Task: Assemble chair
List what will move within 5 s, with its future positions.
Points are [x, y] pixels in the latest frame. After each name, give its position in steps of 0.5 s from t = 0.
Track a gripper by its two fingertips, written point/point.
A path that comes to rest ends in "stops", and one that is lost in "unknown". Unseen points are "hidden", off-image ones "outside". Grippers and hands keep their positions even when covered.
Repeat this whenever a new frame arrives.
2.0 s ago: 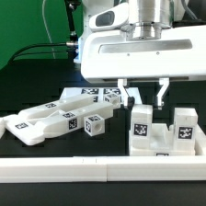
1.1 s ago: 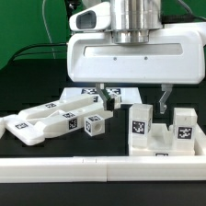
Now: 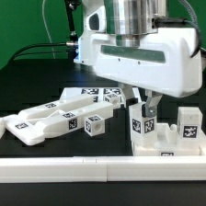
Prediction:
white chair leg: [143, 125] [146, 127] [147, 128] [146, 128] [145, 128] [151, 130] [150, 133] [150, 133] stops
white chair leg: [190, 128] [191, 130] [191, 130] [191, 130] [191, 130] [193, 132] [194, 133] stops
white chair seat with pegs: [165, 144] [166, 145] [167, 145] [167, 145] [167, 145] [168, 146] stops
gripper: [135, 110]/[147, 114] [142, 111]/[148, 117] [133, 108]/[167, 116] [125, 116]/[168, 118] [137, 117]/[156, 119] [142, 115]/[152, 120] [143, 115]/[149, 121] [131, 115]/[168, 122] [132, 118]/[175, 121] [144, 118]/[161, 121] [151, 116]/[156, 122]

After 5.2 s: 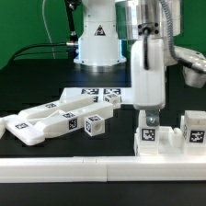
gripper: [155, 116]/[155, 122] [143, 113]/[164, 127] [132, 118]/[172, 125] [140, 123]/[166, 126] [142, 122]/[155, 127] [149, 121]/[151, 128] [150, 116]/[151, 128] [146, 102]/[153, 114] [141, 102]/[158, 111] [143, 98]/[175, 102] [129, 101]/[168, 102]

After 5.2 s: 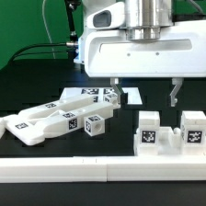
white chair leg: [149, 134] [149, 134] [149, 134] [149, 134] [149, 134] [149, 134] [149, 134] [150, 134] [150, 132] [146, 101] [155, 101]
white chair leg: [193, 134] [193, 134] [193, 134] [193, 134] [193, 134] [193, 134] [194, 134] [193, 132] [193, 131] [190, 98] [197, 95]
white chair seat with pegs: [168, 148] [168, 148] [168, 148] [168, 148] [168, 148] [168, 148] [168, 148] [168, 147] [167, 146] [164, 118] [172, 111]
gripper: [127, 103]/[167, 105] [124, 112]/[162, 111] [121, 119]/[156, 115] [117, 130]/[156, 128] [103, 138]/[142, 137] [118, 147]/[157, 143] [123, 152]/[161, 148] [136, 151]/[141, 150] [134, 151]/[136, 150] [132, 123]/[134, 123] [137, 113]/[139, 113]

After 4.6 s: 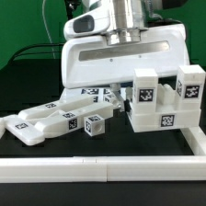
white chair leg: [145, 91] [157, 103] [146, 88] [148, 103] [138, 119] [141, 122] [142, 132] [133, 136] [137, 141] [138, 143] [136, 142]
white chair leg: [190, 87] [199, 97] [192, 79] [191, 94] [179, 111] [181, 115] [182, 126] [173, 131] [177, 135] [178, 141] [176, 142]
white chair seat with pegs: [163, 109] [174, 112] [164, 83] [163, 85] [152, 101] [155, 104] [157, 113] [149, 118] [152, 120] [157, 119] [156, 116]
gripper: [132, 115]/[134, 115] [141, 114]/[143, 113] [133, 88]/[134, 87] [134, 89]/[136, 89] [123, 102]/[125, 101] [124, 110]/[125, 110] [133, 116]/[135, 116] [124, 118]/[126, 117] [127, 121]/[129, 121] [122, 123]/[137, 121] [105, 118]/[142, 110]

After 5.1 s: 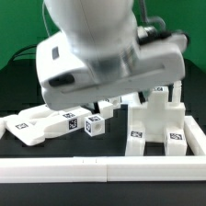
white chair backrest: [59, 118] [59, 118] [59, 118] [59, 118] [59, 118] [59, 118] [59, 118] [59, 118] [59, 118] [59, 116] [62, 108]
white cube nut: [113, 101] [113, 101] [113, 101] [113, 101] [113, 101] [113, 101] [113, 101] [113, 101] [113, 101] [114, 101] [118, 101]
gripper: [101, 111]/[139, 102] [87, 100]/[126, 91] [62, 98]/[99, 91] [58, 102]/[91, 95] [69, 108]/[94, 96] [71, 111]/[86, 97] [84, 112]/[78, 98] [80, 114]/[75, 100] [75, 124]/[71, 108] [74, 125]/[72, 113] [73, 122]/[72, 115]

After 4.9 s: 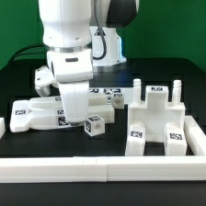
white chair backrest: [61, 112] [67, 88] [72, 64] [93, 55] [115, 45] [133, 46] [150, 54] [167, 61] [161, 68] [158, 77] [159, 84]
gripper: [73, 122]/[72, 115] [69, 112]/[69, 106] [72, 73]/[78, 68] [74, 59]/[85, 55] [80, 47]/[96, 46] [109, 49]/[126, 50] [135, 59]/[152, 60] [136, 62]/[153, 63] [132, 69]/[148, 69] [128, 78]/[144, 78] [132, 86]/[148, 86]

